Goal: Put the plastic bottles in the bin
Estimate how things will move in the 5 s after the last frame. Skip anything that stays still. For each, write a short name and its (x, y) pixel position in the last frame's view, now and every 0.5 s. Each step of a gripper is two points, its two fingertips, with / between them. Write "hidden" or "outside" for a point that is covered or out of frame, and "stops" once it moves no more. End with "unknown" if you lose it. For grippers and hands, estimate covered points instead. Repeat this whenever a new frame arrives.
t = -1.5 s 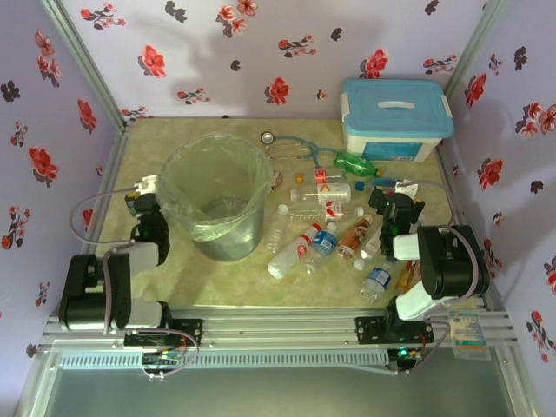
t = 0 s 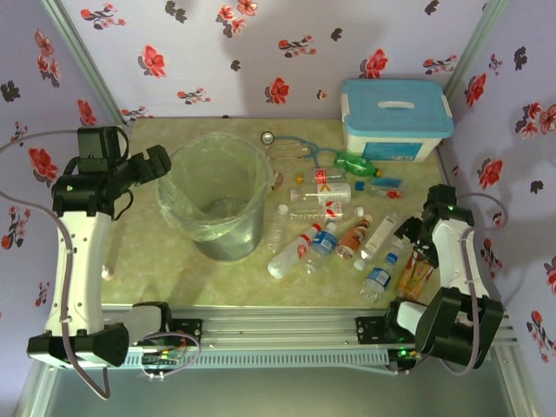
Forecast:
clear bottle with green neck band: (405, 235) (405, 235) (405, 235) (406, 225) (400, 212) (365, 192) (329, 171) (300, 154) (298, 151) (260, 152) (224, 179)
robot's left gripper: (126, 172)/(160, 158) (129, 175)/(162, 162) (131, 175)/(163, 161) (132, 175)/(164, 162) (128, 155)/(160, 141) (206, 112)/(232, 106) (278, 127)/(301, 123) (293, 125)/(308, 121) (295, 124)/(304, 122) (234, 105)/(245, 102) (220, 150)/(234, 150)
robot's right gripper: (404, 239)/(426, 258) (400, 223)/(420, 240) (396, 226)/(414, 239) (396, 228)/(411, 239) (399, 197)/(414, 205) (337, 165)/(351, 161) (298, 166)/(311, 158) (295, 162)/(308, 152) (292, 162)/(309, 150) (333, 142)/(366, 136) (387, 161)/(417, 176)

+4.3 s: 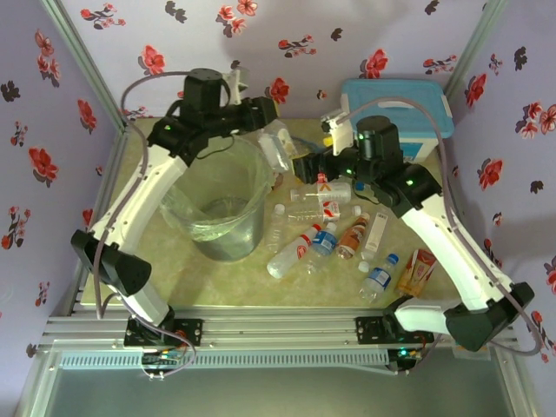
clear bottle with green neck band: (275, 142) (239, 168) (225, 193) (227, 206) (222, 212) stops
square clear bottle with cream label: (374, 239) (374, 239) (374, 239) (374, 239) (374, 239) (374, 239) (377, 235) (381, 209) (355, 162) (314, 157) (297, 153)
robot's left gripper: (268, 113)/(277, 110) (212, 123)/(225, 121) (224, 180)/(237, 181) (226, 193)/(242, 192) (225, 185)/(247, 184) (214, 162)/(240, 161) (209, 155)/(235, 153) (209, 143)/(237, 140) (237, 123)/(267, 120) (276, 122)/(305, 121) (287, 119)/(307, 117)
robot's right gripper: (296, 158)/(325, 142) (373, 147)/(406, 156) (386, 178)/(415, 193) (382, 218)/(402, 230) (375, 230)/(392, 240) (366, 236)/(384, 246) (368, 235)/(382, 242) (379, 209)/(393, 216) (346, 163)/(358, 168) (300, 161)/(311, 160) (295, 159)/(305, 157)

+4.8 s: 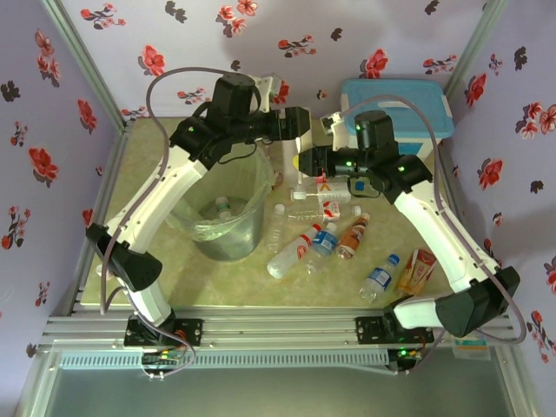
clear bottle with green neck band: (224, 212) (224, 212) (224, 212) (224, 212) (224, 212) (224, 212) (224, 213) (221, 214) (215, 213) stops
square clear bottle with cream label: (297, 153) (296, 152) (290, 151) (257, 147) (225, 144) (207, 159) (213, 190) (221, 199) (226, 203) (227, 207) (229, 208)
gold and red bottle: (415, 276) (415, 276) (415, 276) (415, 276) (415, 276) (415, 276) (415, 276) (415, 276) (415, 277) (411, 275) (393, 255)
water bottle with blue cap: (378, 279) (378, 279) (378, 279) (378, 279) (378, 279) (378, 279) (378, 279) (378, 279) (378, 279) (375, 277) (361, 270)
robot's left gripper: (285, 122)/(309, 119) (287, 119)/(312, 116) (291, 120)/(307, 118) (286, 116)/(301, 113) (225, 83)/(240, 79) (199, 136)/(216, 134) (211, 164)/(227, 162) (211, 175)/(231, 173) (208, 175)/(234, 172) (205, 167)/(232, 164) (203, 161)/(231, 157)
robot's right gripper: (296, 160)/(306, 159) (294, 159)/(303, 157) (294, 159)/(303, 157) (320, 150)/(340, 151) (370, 176)/(394, 188) (388, 228)/(411, 239) (410, 244)/(435, 257) (406, 256)/(434, 273) (406, 252)/(435, 272) (403, 253)/(430, 273) (389, 229)/(406, 246)

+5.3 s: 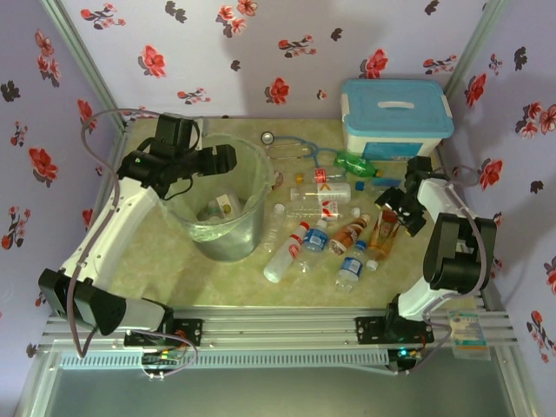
gold and red bottle: (383, 236) (382, 239) (382, 239) (382, 239) (384, 214) (337, 168) (289, 152) (280, 145) (276, 136) (218, 123) (216, 155)
robot's left gripper: (203, 161)/(231, 156) (203, 161)/(231, 156) (203, 160)/(231, 152) (204, 158)/(232, 148) (205, 148)/(231, 134) (222, 116)/(249, 105) (267, 125)/(292, 117) (276, 125)/(294, 119) (276, 121)/(293, 115) (209, 92)/(225, 85) (206, 157)/(225, 152)
robot's right gripper: (382, 209)/(404, 228) (373, 220)/(397, 240) (366, 237)/(389, 256) (368, 241)/(386, 255) (371, 222)/(387, 235) (333, 175)/(347, 180) (278, 164)/(289, 163) (274, 158)/(284, 156) (277, 152)/(295, 149) (319, 139)/(341, 143) (343, 151)/(371, 163)

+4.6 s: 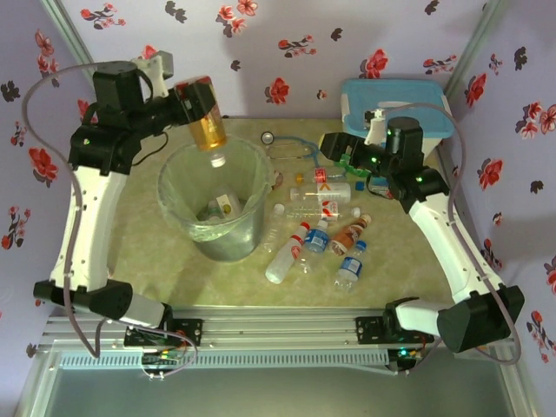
gold and red bottle: (203, 120) (219, 164) (229, 195) (233, 204) (238, 207) stops
water bottle with blue cap: (350, 268) (350, 268) (350, 268) (350, 268) (350, 268) (350, 268) (350, 268) (350, 264) (351, 256) (352, 248) (343, 203)
robot's left gripper: (196, 99)/(214, 93) (210, 166)/(229, 160) (224, 189)/(242, 183) (220, 197)/(244, 186) (220, 193)/(247, 182) (219, 180)/(248, 171) (213, 169)/(244, 163) (209, 165)/(241, 159) (208, 163)/(239, 156) (208, 162)/(240, 156) (209, 131)/(241, 127)
robot's right gripper: (323, 140)/(346, 146) (344, 155)/(372, 166) (347, 160)/(375, 172) (348, 161)/(376, 173) (349, 163)/(377, 176) (358, 198)/(383, 211) (350, 247)/(370, 260) (345, 253)/(364, 265) (345, 252)/(360, 262) (350, 249)/(363, 257) (344, 185)/(356, 194)

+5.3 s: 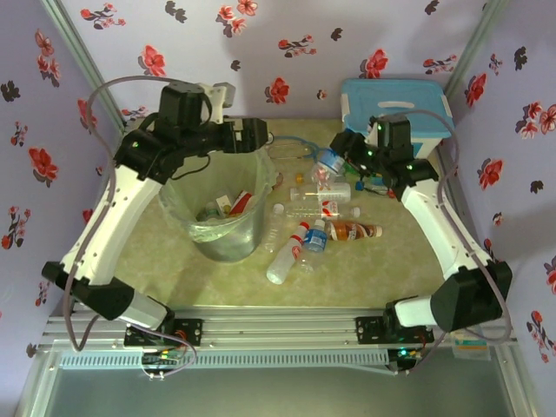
water bottle with blue cap: (330, 162) (297, 127) (291, 126) (285, 126) (251, 120) (220, 151) (211, 198) (206, 210) stops
robot's left gripper: (235, 131)/(266, 130) (269, 129)/(298, 130) (276, 133)/(300, 133) (279, 133)/(295, 133) (263, 129)/(278, 129) (209, 164)/(226, 165) (211, 202)/(228, 202) (211, 202)/(235, 204) (223, 200)/(238, 201) (215, 181)/(239, 183) (201, 176)/(235, 176)
robot's right gripper: (332, 144)/(342, 153) (302, 111)/(307, 120) (288, 110)/(291, 119) (285, 109)/(289, 121) (309, 93)/(314, 114) (335, 111)/(348, 130) (335, 121)/(351, 140) (338, 125)/(355, 144) (353, 130)/(370, 150) (395, 183)/(408, 210) (400, 183)/(405, 212)

